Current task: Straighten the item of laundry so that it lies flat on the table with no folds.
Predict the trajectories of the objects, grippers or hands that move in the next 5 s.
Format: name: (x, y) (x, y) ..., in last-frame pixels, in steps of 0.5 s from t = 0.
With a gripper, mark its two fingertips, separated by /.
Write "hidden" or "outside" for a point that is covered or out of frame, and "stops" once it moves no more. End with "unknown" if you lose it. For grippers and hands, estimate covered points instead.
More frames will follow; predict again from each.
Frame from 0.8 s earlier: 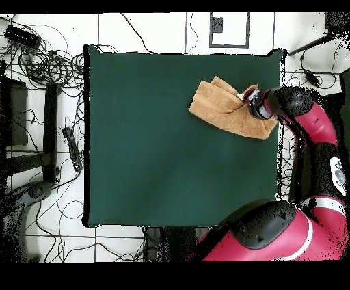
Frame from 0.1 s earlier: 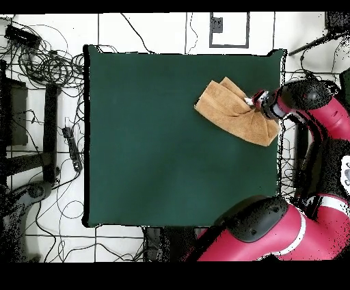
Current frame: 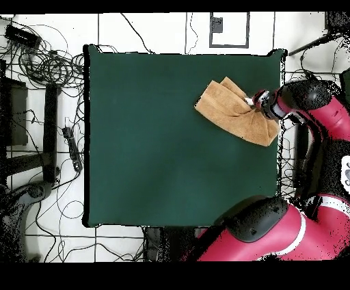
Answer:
tan towel: (239, 113) (239, 110) (233, 101) (216, 93) (206, 90) (209, 87) (208, 87) (205, 88) (194, 80) (189, 74) (193, 73)
gripper: (254, 107)/(254, 107) (255, 107)/(255, 107) (251, 94)/(251, 94) (228, 78)/(228, 78) (219, 76)/(219, 76) (221, 75)/(222, 75) (222, 75)/(222, 75) (219, 76)/(219, 76) (205, 64)/(205, 64) (203, 64)/(203, 64) (207, 63)/(207, 63)

